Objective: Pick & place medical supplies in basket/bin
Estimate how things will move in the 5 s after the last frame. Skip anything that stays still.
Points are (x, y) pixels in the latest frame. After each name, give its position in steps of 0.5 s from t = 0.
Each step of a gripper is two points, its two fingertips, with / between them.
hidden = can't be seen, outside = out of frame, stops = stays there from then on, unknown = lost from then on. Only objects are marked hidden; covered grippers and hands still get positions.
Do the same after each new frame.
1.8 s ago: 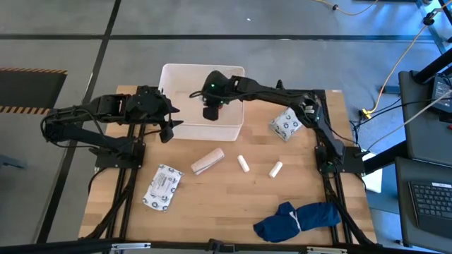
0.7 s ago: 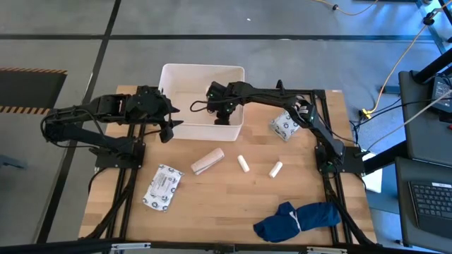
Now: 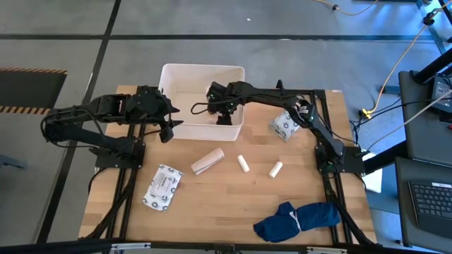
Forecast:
small white gauze roll: (275, 169) (275, 169) (275, 169) (275, 169) (275, 169) (276, 171) (277, 174) (264, 178) (243, 135) (225, 98) (213, 90)
robot's right gripper: (220, 120)/(221, 112) (215, 108)/(218, 99) (228, 115)/(231, 105) (253, 149)/(263, 142) (285, 168)/(295, 163) (274, 171)/(284, 170) (271, 173)/(280, 173) (268, 177)/(269, 176) (231, 155)/(231, 153) (212, 82)/(213, 80) (207, 99)/(208, 97)

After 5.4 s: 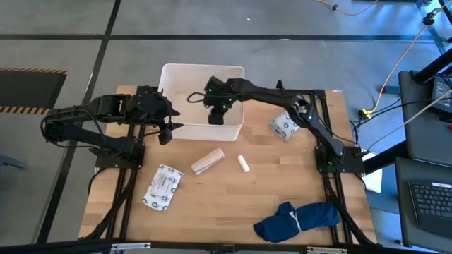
small white gauze roll: (243, 164) (243, 164) (243, 164) (243, 164) (243, 164) hidden hidden hidden (235, 187) (224, 146) (207, 90)
robot's right gripper: (212, 115)/(213, 113) (214, 121)/(215, 118) (214, 125)/(216, 118) (208, 110)/(212, 103) (228, 131)/(232, 121) (243, 154)/(251, 147) (238, 172)/(245, 166) (244, 170)/(250, 164) (246, 174)/(247, 172) (235, 173)/(235, 171) (210, 88)/(211, 85)

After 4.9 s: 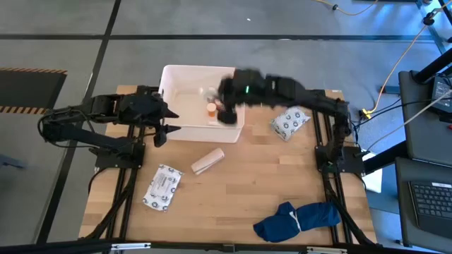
small white gauze roll: (209, 92) (206, 94) (210, 114) (210, 124) stops
robot's left gripper: (179, 117)/(181, 128) (176, 118)/(177, 129) (176, 119)/(177, 129) (176, 119)/(177, 129) (176, 118)/(177, 129) (180, 125)/(180, 137) (192, 144)/(193, 156) (197, 155)/(201, 165) (198, 160)/(203, 169) (199, 167)/(201, 173) (196, 162)/(196, 168)
robot's right gripper: (213, 100)/(214, 98) (209, 98)/(210, 96) (218, 114)/(218, 112) (218, 120)/(219, 116) (219, 118)/(222, 108) (224, 109)/(228, 97) (227, 141)/(228, 126) (237, 150)/(238, 136) (248, 145)/(248, 131) stops

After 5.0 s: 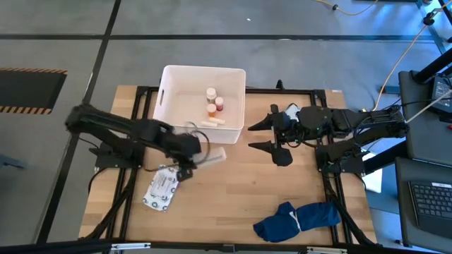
beige bandage roll: (208, 158) (194, 105) (211, 111) (220, 119) (222, 107) (217, 98) (217, 104) (218, 111) (220, 117) (221, 121) (222, 121)
robot's left gripper: (196, 162)/(196, 168) (189, 111)/(191, 117) (201, 115)/(201, 120) (212, 124)/(212, 129) (213, 115)/(214, 120) (208, 105)/(208, 110) (210, 107)/(210, 111) (212, 118)/(211, 123) (210, 117)/(210, 126) (208, 105)/(208, 115) (188, 120)/(187, 128)

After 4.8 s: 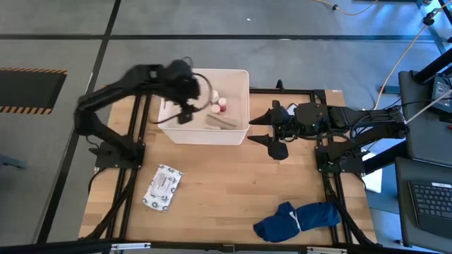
white patterned packet: (162, 188) (162, 188) (162, 188) (162, 188) (163, 189) (169, 193) (179, 195) (181, 201) (185, 198) (189, 196) (190, 195)
robot's left gripper: (198, 101)/(199, 111) (167, 143)/(168, 147) (156, 172)/(156, 172) (157, 187)/(157, 187) (152, 190)/(152, 190) (159, 190)/(159, 190) (171, 194)/(171, 194) (173, 197)/(173, 197) (177, 193)/(177, 193) (184, 188)/(184, 188) (186, 185)/(186, 185)
robot's right gripper: (247, 137)/(249, 124) (248, 138)/(249, 124) (236, 146)/(238, 132) (224, 166)/(228, 155) (222, 175)/(228, 166) (207, 188)/(213, 181) (197, 189)/(203, 186) (198, 186)/(204, 183) (198, 188)/(204, 184) stops

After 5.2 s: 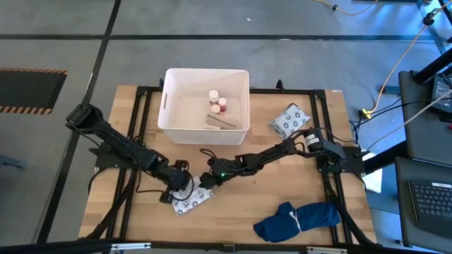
white patterned packet: (190, 195) (188, 195) (182, 194) (177, 192) (177, 192) (178, 192) (180, 193) (183, 193) (187, 194) stops
robot's left gripper: (186, 186)/(186, 186) (186, 187)/(184, 190) (188, 182)/(187, 186) (172, 186)/(173, 192) (149, 180)/(155, 185) (155, 187)/(161, 190) (165, 189)/(170, 191) (170, 191)/(174, 192) (174, 194)/(177, 195) stops

